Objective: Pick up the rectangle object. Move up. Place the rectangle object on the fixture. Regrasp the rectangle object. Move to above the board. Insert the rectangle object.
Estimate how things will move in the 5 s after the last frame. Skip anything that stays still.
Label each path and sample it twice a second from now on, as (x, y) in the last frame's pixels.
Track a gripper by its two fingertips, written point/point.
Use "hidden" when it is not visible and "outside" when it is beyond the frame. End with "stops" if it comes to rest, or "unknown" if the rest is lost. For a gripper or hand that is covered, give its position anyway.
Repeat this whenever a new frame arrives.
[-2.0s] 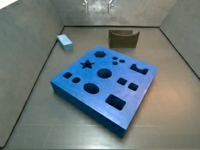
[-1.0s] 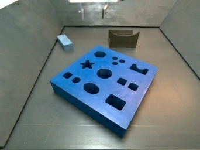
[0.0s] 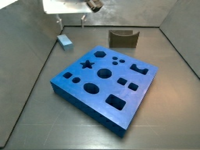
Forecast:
gripper: (81, 28)/(64, 30) (75, 31)/(56, 32) (72, 33)/(54, 35) (72, 36)/(54, 39) (73, 38)/(55, 41) (73, 40)/(55, 42) (72, 40)/(55, 43) (72, 40)/(55, 43) (68, 41)/(60, 42) stops

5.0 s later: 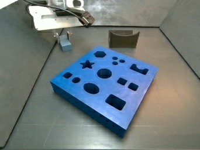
light blue rectangular block: (65, 43) (65, 38) (64, 30) (63, 22) (61, 12) (62, 3) (67, 1) (75, 0) (85, 0) (95, 0) (104, 1)
gripper: (69, 41)/(61, 42) (69, 36)/(61, 37) (68, 29)/(59, 30) (67, 20)/(58, 21) (64, 9)/(55, 10) (66, 1)/(56, 1) outside outside outside outside (109, 1)/(100, 1)

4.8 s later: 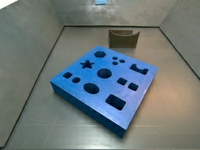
light blue rectangular block: (101, 0) (108, 2) (115, 3) (120, 3) (124, 5) (124, 15) (124, 28) (124, 33) stops
gripper: outside/(97, 0) (113, 1)/(104, 1) (119, 1)/(110, 1) (125, 2)/(116, 1) (129, 2)/(120, 2) (128, 17)/(119, 17) (127, 31)/(120, 31) (131, 33)/(116, 33) (135, 24)/(117, 24) (137, 11)/(118, 10) (142, 1)/outside

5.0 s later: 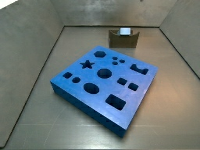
gripper: (142, 1)/outside (144, 2)/outside (143, 2)/outside (142, 2)/outside (141, 2)/outside (141, 1)/outside outside outside outside outside outside

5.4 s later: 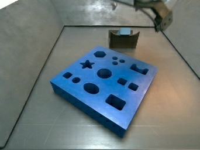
light blue rectangular block: (124, 33) (124, 33) hidden hidden hidden hidden (118, 12) hidden hidden hidden (100, 18)
gripper: (135, 11)/(115, 11) (133, 24)/(114, 24) (132, 33)/(114, 34) (126, 35)/(118, 36) (125, 32)/(117, 33) (124, 21)/(114, 23) (123, 4)/(112, 7) outside outside (109, 16)/(93, 16) (108, 21)/(93, 20)

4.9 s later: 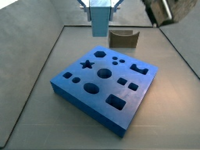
light blue rectangular block: (100, 17) (99, 19) (99, 21) (98, 23) (100, 27) (103, 31) (105, 37) (109, 48) (116, 58) (115, 66) (112, 73)
gripper: (108, 20)/(93, 20) (108, 22)/(92, 22) (108, 24)/(92, 22) (108, 24)/(91, 23) (108, 25)/(92, 23) (112, 28)/(95, 25) (116, 42)/(96, 39) (119, 53)/(99, 50) (129, 61)/(108, 58) (123, 71)/(105, 65) (121, 79)/(104, 72)

